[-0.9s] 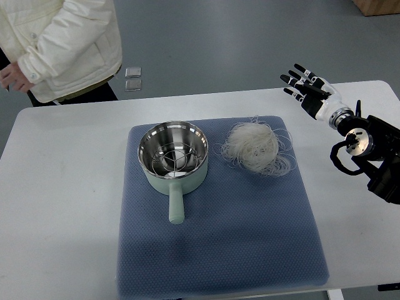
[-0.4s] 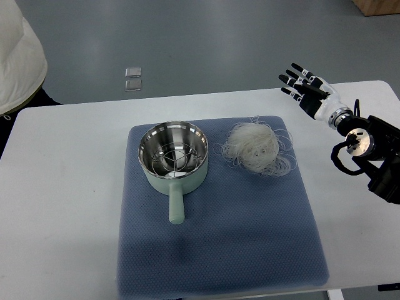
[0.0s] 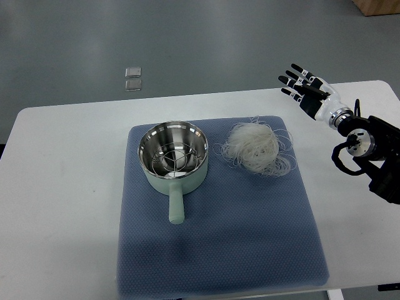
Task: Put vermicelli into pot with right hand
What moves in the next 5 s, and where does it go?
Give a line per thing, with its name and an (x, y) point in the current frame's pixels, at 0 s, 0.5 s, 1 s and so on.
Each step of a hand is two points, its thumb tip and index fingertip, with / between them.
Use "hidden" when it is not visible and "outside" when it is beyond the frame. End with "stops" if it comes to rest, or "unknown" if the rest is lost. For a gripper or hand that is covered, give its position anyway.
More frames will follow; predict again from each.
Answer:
white vermicelli bundle: (256, 148) (256, 148) (256, 148) (256, 148) (256, 149) (253, 146) (232, 118) (193, 126) (163, 135) (166, 143) (169, 149)
five-fingered robot hand: (279, 78)/(292, 66) (279, 79)/(293, 66) (270, 87)/(280, 66) (260, 117)/(249, 84) (262, 149)/(238, 118) (257, 144)/(241, 125) (236, 105)/(221, 86) (201, 111)/(179, 93) (183, 111)/(159, 93) (230, 84)/(231, 64) (268, 62)/(288, 42)

